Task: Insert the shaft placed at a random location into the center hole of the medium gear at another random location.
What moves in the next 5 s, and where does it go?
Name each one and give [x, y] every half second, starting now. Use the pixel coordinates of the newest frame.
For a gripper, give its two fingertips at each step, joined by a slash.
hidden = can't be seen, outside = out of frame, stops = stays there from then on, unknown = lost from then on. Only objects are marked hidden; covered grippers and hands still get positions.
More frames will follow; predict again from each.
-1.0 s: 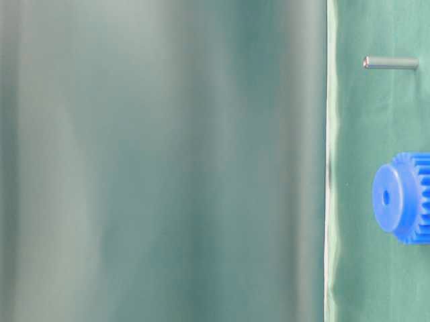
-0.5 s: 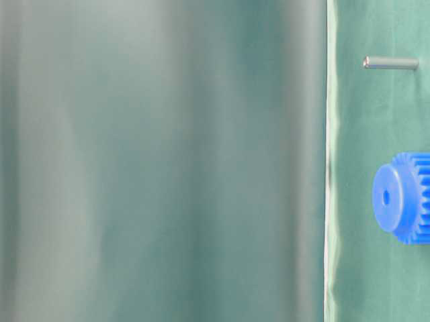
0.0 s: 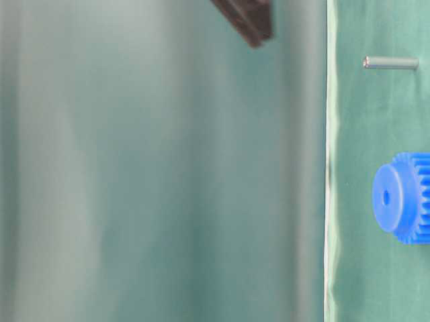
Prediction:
silver metal shaft: [391, 63] [391, 63] [391, 63] [390, 62] [351, 65] [318, 68] [309, 74] [317, 134] [331, 188] [342, 202] [364, 198]
black robot gripper: [269, 37]/[256, 45] [353, 62]/[335, 60] [384, 71]/[360, 66] [372, 70]/[368, 67] [331, 72]/[328, 69] [297, 75]/[295, 72] [290, 82]/[288, 79] [295, 142]/[294, 139] [307, 198]/[305, 194] [318, 212]/[316, 208] [341, 208]/[339, 204]

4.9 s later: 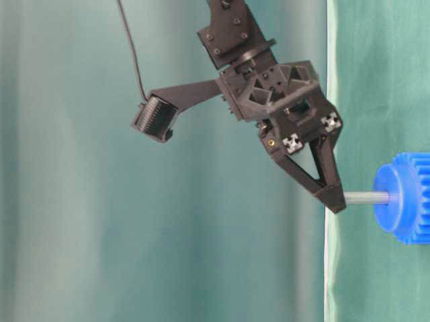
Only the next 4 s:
silver metal shaft: [362, 198] [373, 197] [402, 197] stops
black robot gripper: [339, 209]/[337, 205] [350, 207]/[347, 203] [382, 208]/[379, 203] [384, 210]/[378, 203] [386, 213]/[376, 203] [343, 219]/[323, 202] [307, 199]/[290, 186] [285, 125]/[273, 120] [255, 59]/[248, 63]

